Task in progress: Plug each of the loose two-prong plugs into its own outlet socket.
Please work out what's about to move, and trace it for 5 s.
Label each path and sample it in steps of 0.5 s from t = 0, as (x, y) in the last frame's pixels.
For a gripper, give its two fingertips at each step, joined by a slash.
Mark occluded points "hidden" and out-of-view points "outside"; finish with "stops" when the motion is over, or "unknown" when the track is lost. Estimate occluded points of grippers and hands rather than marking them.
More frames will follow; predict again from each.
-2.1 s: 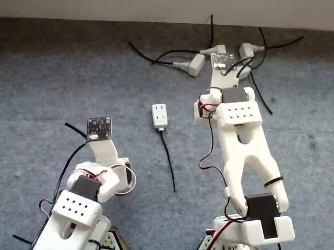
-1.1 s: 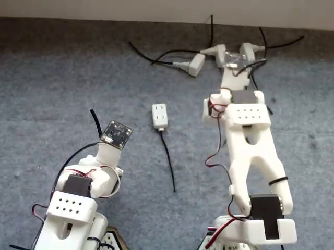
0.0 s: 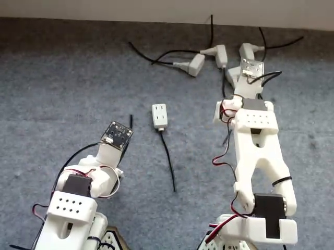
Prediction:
white two-prong plug with black cord: (105, 171) (106, 172) (108, 168) (108, 168) (109, 168) (109, 168) (106, 166) (104, 163) (101, 160) stops
left gripper: (101, 167)/(111, 174) (102, 168)/(111, 175) (94, 158)/(104, 171) (90, 157)/(102, 170) (92, 157)/(104, 172) (97, 159)/(107, 173) (97, 157)/(105, 171) (95, 155)/(102, 168) (94, 153)/(99, 165) (93, 152)/(98, 164) (91, 150)/(97, 164)
right gripper: (242, 116)/(232, 114) (242, 116)/(232, 114) (242, 116)/(232, 114) (242, 116)/(232, 114) (242, 116)/(232, 114) (242, 116)/(231, 114) (240, 119)/(230, 117) (239, 121)/(229, 120) (237, 124)/(227, 122) stops

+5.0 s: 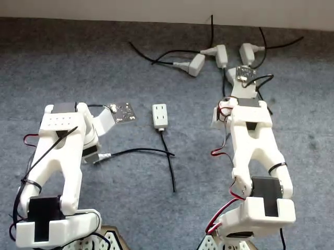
white two-prong plug with black cord: (99, 158) (99, 158) (99, 159) (99, 159) (98, 155) (98, 152) (106, 141) (145, 90) (145, 77) (136, 97) (138, 102)
left gripper: (91, 150)/(97, 164) (91, 148)/(97, 162) (92, 136)/(99, 149) (91, 144)/(97, 168) (93, 145)/(97, 163) (95, 146)/(97, 159) (104, 137)/(107, 146) (141, 86)/(150, 91) (140, 75)/(152, 74) (131, 93)/(143, 93) (133, 99)/(144, 98)
right gripper: (237, 124)/(227, 122) (237, 124)/(227, 122) (237, 124)/(227, 122) (237, 124)/(227, 122) (237, 124)/(227, 122) (237, 124)/(227, 122) (237, 124)/(226, 123) (235, 130)/(224, 129) (235, 130)/(224, 129) (231, 131)/(220, 130) (224, 131)/(214, 131)

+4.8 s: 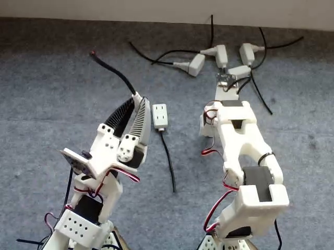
white two-prong plug with black cord: (139, 102) (137, 102) (137, 106) (141, 108) (139, 107) (139, 107) (138, 107) (138, 107) (131, 112) (128, 125) (134, 126)
left gripper: (134, 98)/(145, 98) (133, 101)/(141, 97) (135, 105)/(139, 102) (139, 107)/(144, 103) (137, 106)/(141, 103) (137, 106)/(142, 103) (136, 106)/(142, 103) (136, 105)/(143, 104) (128, 112)/(135, 108) (124, 126)/(133, 124) (129, 127)/(140, 128)
right gripper: (224, 131)/(214, 131) (224, 131)/(214, 131) (215, 119)/(204, 120) (176, 127)/(164, 131) (175, 122)/(163, 127) (176, 115)/(164, 119) (177, 107)/(165, 110) (177, 99)/(166, 102) (217, 130)/(206, 129) (241, 149)/(230, 145) (240, 151)/(230, 147)

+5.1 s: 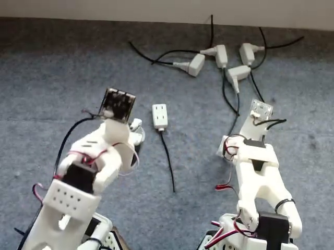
white two-prong plug with black cord: (135, 125) (139, 95) (150, 94) (161, 104) (158, 101) (158, 103) (158, 104) (159, 104) (159, 105) (159, 107) (172, 121)
white outlet socket with black cord: (160, 117) (160, 117) (160, 117) (160, 116) (160, 117) (160, 117) (160, 116) (160, 116) (160, 116) (159, 119) (168, 131)
left gripper: (130, 126)/(141, 127) (134, 93)/(144, 97) (146, 91)/(153, 98) (159, 100)/(162, 109) (156, 97)/(159, 106) (157, 98)/(159, 107) (157, 99)/(159, 108) (158, 99)/(160, 108) (158, 101)/(160, 109) (158, 103)/(160, 112) (172, 116)/(173, 125)
right gripper: (240, 152)/(230, 147) (240, 151)/(229, 147) (240, 150)/(229, 146) (240, 150)/(229, 146) (240, 150)/(229, 146) (240, 150)/(229, 146) (240, 149)/(229, 145) (240, 149)/(229, 145) (240, 149)/(229, 145) (240, 149)/(229, 145) (252, 152)/(242, 146)

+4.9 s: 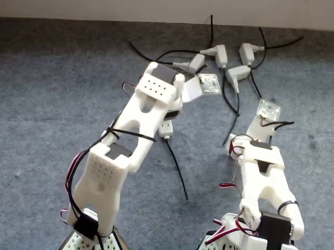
white two-prong plug with black cord: (166, 114) (198, 146) (190, 137) (197, 120) (187, 110) (156, 103) (139, 97) (121, 92) (113, 91) (115, 90) (116, 87)
white outlet socket with black cord: (164, 125) (183, 157) (171, 158) (169, 158) (169, 158) (168, 158) (168, 158) (168, 158) (168, 159) (169, 161) (171, 163)
left gripper: (165, 110)/(166, 119) (197, 142)/(198, 151) (189, 133)/(191, 142) (195, 116)/(198, 125) (184, 106)/(189, 115) (152, 99)/(160, 106) (134, 95)/(143, 98) (117, 91)/(126, 90) (108, 90)/(118, 87) (110, 88)/(120, 85) (111, 86)/(121, 83)
right gripper: (245, 151)/(235, 146) (277, 156)/(268, 149) (275, 156)/(267, 149) (265, 157)/(256, 150) (257, 154)/(247, 148) (248, 155)/(237, 149) (225, 153)/(212, 152) (203, 152)/(186, 155) (183, 151)/(166, 159) (180, 156)/(162, 164) (179, 160)/(162, 168)

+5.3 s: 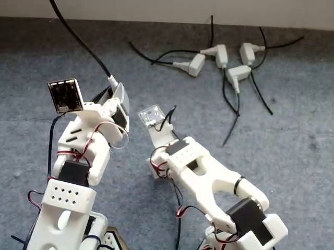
white outlet socket with black cord: (172, 165) (175, 162) (184, 165) (183, 167) (184, 169) (187, 169) stops
right gripper: (178, 161)/(163, 169) (184, 156)/(169, 163) (193, 155)/(178, 160) (192, 158)/(177, 163) (193, 160)/(178, 164) (200, 156)/(184, 160) (194, 166)/(175, 172) (196, 167)/(176, 173) (202, 164)/(184, 169) (210, 164)/(196, 168) (211, 172)/(198, 176)

